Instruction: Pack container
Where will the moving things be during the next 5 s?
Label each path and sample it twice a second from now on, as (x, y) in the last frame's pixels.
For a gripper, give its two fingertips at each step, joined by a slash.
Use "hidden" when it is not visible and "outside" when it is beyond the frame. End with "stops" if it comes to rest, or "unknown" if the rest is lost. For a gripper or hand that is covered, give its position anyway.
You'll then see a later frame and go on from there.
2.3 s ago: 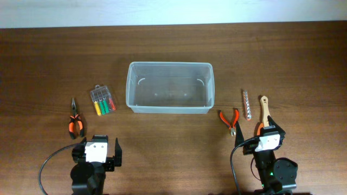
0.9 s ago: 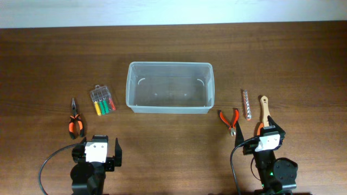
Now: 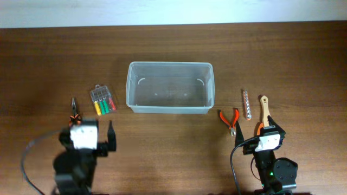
clear case of coloured screwdrivers: (102, 100) (102, 100) (102, 100) (102, 100) (102, 100) (102, 100) (108, 100) (108, 100) (105, 98) (99, 75) (117, 73)
robot's left gripper: (77, 121)/(109, 122) (78, 76)/(111, 80) (73, 71)/(105, 68) (79, 90)/(102, 79) (84, 98)/(106, 88) (94, 102)/(115, 92) (101, 104)/(122, 94) (103, 106)/(118, 99) (101, 106)/(116, 99) (88, 80)/(105, 72) (122, 67)/(142, 65)

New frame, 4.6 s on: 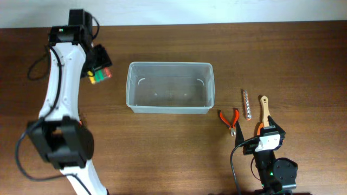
clear case of coloured screwdrivers: (97, 69) (123, 73) (148, 77) (158, 89) (160, 91) stops
robot's left gripper: (89, 73)/(106, 65) (126, 68)/(146, 66) (139, 77)/(158, 77) (151, 90)/(168, 92) (153, 91)/(169, 93) (152, 92)/(169, 93) (148, 92)/(166, 93) (142, 81)/(162, 81) (98, 72)/(123, 69) (83, 73)/(110, 69) (59, 105)/(88, 96)

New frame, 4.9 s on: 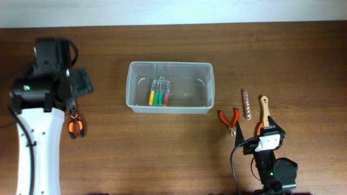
orange and black long-nose pliers: (75, 119) (75, 119) (75, 119) (75, 119) (75, 119) (75, 119) (75, 117) (72, 113) (85, 94) (123, 53) (158, 69)
robot's left gripper: (54, 95)/(82, 85) (69, 123)/(95, 114) (76, 127)/(98, 120) (77, 128)/(98, 122) (74, 126)/(95, 120) (78, 128)/(95, 122) (84, 126)/(90, 124) (83, 128)/(85, 128) (71, 101)/(73, 100) (128, 67)/(130, 68) (165, 73)/(166, 75)

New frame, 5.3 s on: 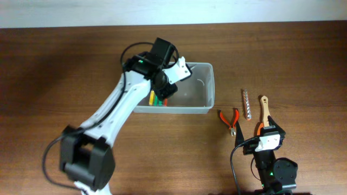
clear case of coloured screwdrivers: (159, 92) (159, 92) (159, 92) (157, 95) (153, 98) stops
orange and black long-nose pliers: (176, 78) (181, 89) (187, 93) (185, 98) (183, 102) stops
clear plastic container: (170, 87) (170, 87) (170, 87) (170, 91) (170, 96) stops
robot's left gripper: (168, 86)/(169, 88) (177, 99)/(178, 101) (180, 101)/(181, 102) (175, 100)/(183, 115) (173, 74)/(185, 90) (108, 34)/(138, 35) (52, 51)/(83, 43) (48, 52)/(79, 43) stops
robot's right gripper: (238, 122)/(266, 117) (238, 122)/(266, 117) (238, 122)/(266, 117) (238, 122)/(266, 117) (238, 122)/(266, 117) (238, 122)/(266, 117) (238, 122)/(267, 117) (240, 120)/(269, 116) (247, 93)/(279, 90) (239, 87)/(266, 83) (240, 100)/(254, 98)

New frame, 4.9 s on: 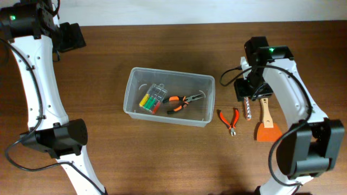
orange rail of metal sockets: (247, 105) (247, 105) (247, 105) (247, 105) (248, 105) (252, 105) (248, 105) (245, 105) (242, 105) (222, 100) (202, 95)
robot's right gripper: (239, 99)/(254, 97) (246, 96)/(259, 95) (244, 98)/(256, 97) (240, 106)/(252, 105) (244, 110)/(255, 110) (244, 110)/(255, 110) (239, 110)/(249, 110) (243, 109)/(244, 109) (245, 104)/(246, 104) (243, 79)/(244, 79) (200, 94)/(200, 94)

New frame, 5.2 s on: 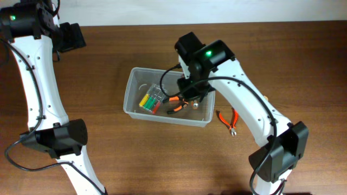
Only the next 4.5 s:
orange rail of metal sockets: (194, 93) (193, 101) (196, 108) (192, 110) (189, 113) (188, 116) stops
robot's right gripper: (190, 96)/(190, 96) (188, 105)/(188, 105) (191, 111)/(191, 111) (189, 109)/(190, 107) (187, 107)/(188, 103) (185, 108)/(190, 100) (220, 85)/(231, 82) (238, 97)/(250, 97) (233, 122)/(244, 122) (234, 124)/(237, 124)

